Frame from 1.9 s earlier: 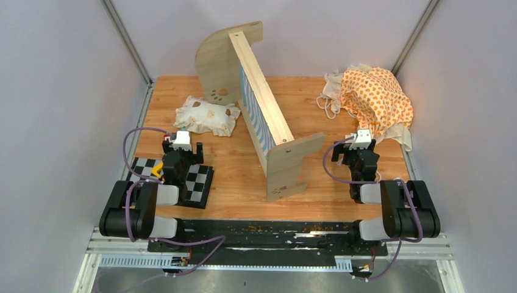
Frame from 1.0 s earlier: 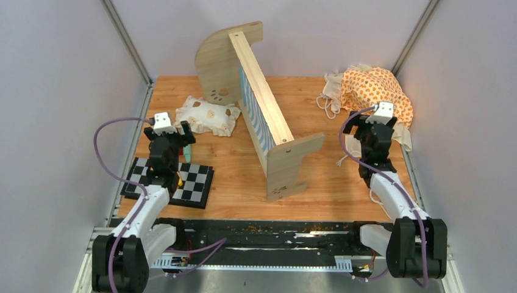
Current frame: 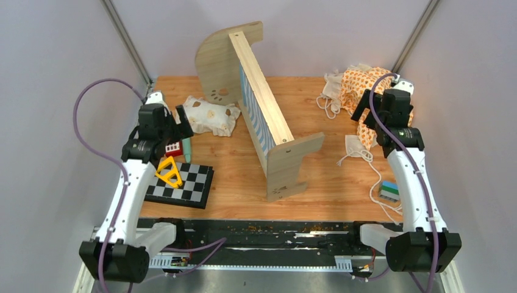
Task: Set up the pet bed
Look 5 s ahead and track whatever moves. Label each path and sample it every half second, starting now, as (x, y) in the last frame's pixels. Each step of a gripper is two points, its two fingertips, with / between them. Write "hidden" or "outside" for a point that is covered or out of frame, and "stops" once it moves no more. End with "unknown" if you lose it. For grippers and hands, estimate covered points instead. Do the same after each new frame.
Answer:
wooden pet bed with blue striped base: (258, 116) (258, 116) (258, 116) (258, 116) (258, 116) (268, 113) (284, 109) (300, 104) (309, 102) stops
robot's left gripper: (166, 135)/(189, 128) (162, 146)/(186, 141) (163, 149)/(188, 145) (167, 150)/(191, 146) (168, 150)/(191, 146) (169, 150)/(192, 147) (170, 150)/(193, 147) (179, 146)/(201, 143) (232, 130)/(249, 128) (267, 129)/(276, 126) (268, 129)/(271, 128)
robot's right gripper: (359, 111)/(385, 121) (338, 95)/(365, 100) (294, 71)/(324, 67) (235, 98)/(261, 81) (244, 99)/(270, 83) (251, 98)/(273, 87) (260, 94)/(274, 88) (312, 75)/(322, 77) (330, 72)/(339, 76) (332, 74)/(340, 78) (334, 78)/(342, 83)

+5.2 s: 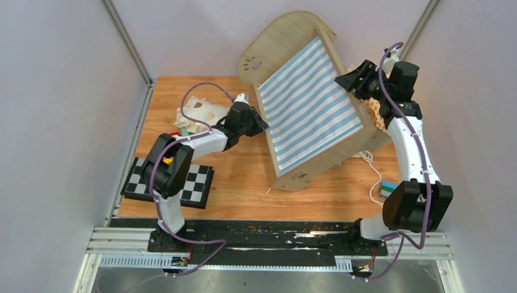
wooden pet bed with blue striped base: (309, 103) (284, 117) (269, 123) stops
orange patterned cushion with white frill: (372, 105) (372, 105) (372, 105) (372, 105) (372, 105) (372, 105) (372, 105) (365, 97) (352, 83) (281, 86) (275, 133)
robot's left gripper: (265, 128)/(268, 127) (231, 124)/(233, 124) (224, 123)/(226, 122) (220, 122)/(222, 121) (212, 123)/(221, 121) (179, 115)/(204, 113) (173, 139)/(198, 138) (171, 144)/(196, 143) (168, 144)/(193, 142) (162, 144)/(188, 140) (162, 144)/(187, 140)
robot's right gripper: (334, 82)/(343, 87) (310, 125)/(318, 129) (301, 135)/(308, 138) (297, 123)/(315, 127) (336, 101)/(360, 107) (368, 93)/(390, 105) (358, 102)/(377, 113) (361, 108)/(365, 110) (357, 66)/(358, 67) (303, 66)/(304, 66) (291, 143)/(313, 136)

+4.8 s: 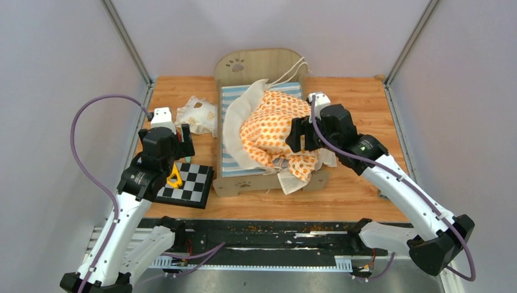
orange patterned cushion with white frill: (275, 133) (275, 134) (278, 134) (278, 134) (278, 136) (279, 137) (302, 116) (304, 126) (296, 156) (295, 165) (296, 167)
robot's left gripper: (161, 144)/(187, 140) (168, 121)/(195, 118) (236, 99)/(260, 106) (272, 70)/(293, 78) (281, 103)/(298, 111) (288, 108)/(293, 110) (269, 57)/(269, 57) (209, 72)/(209, 72) (223, 122)/(243, 127) (232, 136)/(253, 138) (247, 138)/(256, 136)
robot's right gripper: (287, 140)/(305, 135) (316, 125)/(343, 123) (331, 119)/(357, 124) (318, 118)/(338, 128) (312, 123)/(328, 135) (318, 121)/(319, 121) (330, 71)/(330, 71) (327, 79)/(328, 78) (308, 122)/(309, 122) (308, 147)/(309, 147) (307, 152)/(311, 149)

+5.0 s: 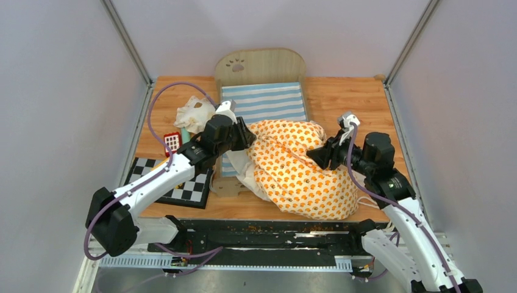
orange patterned cushion with white frill: (296, 168) (299, 160) (298, 156) (297, 156) (293, 137) (287, 142) (276, 136) (272, 131) stops
robot's left gripper: (250, 137)/(255, 137) (264, 117)/(264, 117) (263, 112)/(263, 112) (263, 113)/(263, 113) (258, 100)/(258, 100) (230, 99)/(230, 99) (231, 88)/(231, 88) (235, 73)/(235, 73) (230, 67)/(230, 67) (236, 79)/(236, 79) (216, 72)/(239, 74)
robot's right gripper: (307, 152)/(313, 148) (318, 107)/(344, 104) (320, 119)/(342, 123) (308, 120)/(319, 124) (318, 103)/(318, 102) (338, 110)/(338, 109) (311, 100)/(312, 100) (296, 83)/(297, 82) (287, 69)/(288, 69) (278, 73)/(279, 73) (281, 68)/(303, 61)

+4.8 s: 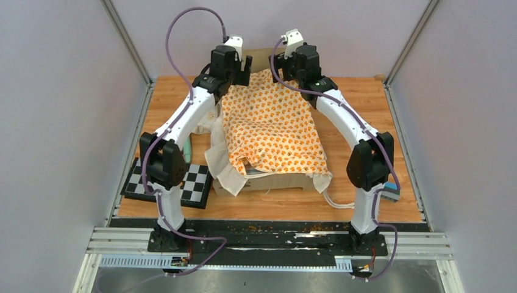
robot's left gripper: (223, 71)/(244, 75) (223, 97)/(242, 105) (261, 159)/(266, 166) (256, 168)/(263, 177) (255, 174)/(259, 180) (256, 176)/(258, 178) (253, 172)/(253, 172) (248, 191)/(248, 191) (220, 187)/(220, 187) (212, 177)/(214, 180) (184, 153)/(202, 168)
robot's right gripper: (273, 69)/(294, 61) (298, 95)/(321, 89) (305, 128)/(324, 122) (305, 136)/(324, 131) (304, 139)/(323, 134) (297, 144)/(314, 139) (292, 149)/(307, 145) stops

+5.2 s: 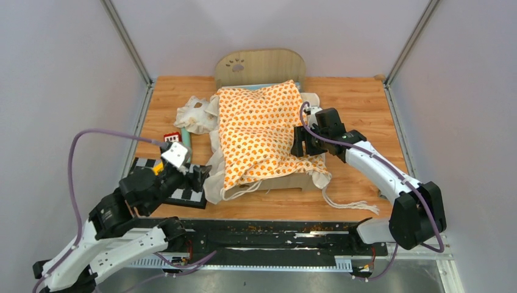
robot's left gripper: (194, 153)/(213, 165) (213, 181)/(225, 183) (226, 198)/(238, 202) (220, 193)/(234, 194) (202, 185)/(217, 183) (194, 178)/(202, 177) (200, 176)/(211, 175) (209, 173)/(224, 174) (216, 130)/(236, 132) (258, 137)/(272, 144) (255, 138)/(268, 145)
robot's right gripper: (292, 152)/(307, 149) (292, 151)/(307, 149) (292, 152)/(307, 149) (292, 152)/(307, 149) (291, 151)/(306, 149) (291, 151)/(305, 149) (290, 151)/(305, 148) (299, 141)/(315, 137) (293, 161)/(306, 149) (271, 214)/(275, 191) (261, 218)/(262, 194)

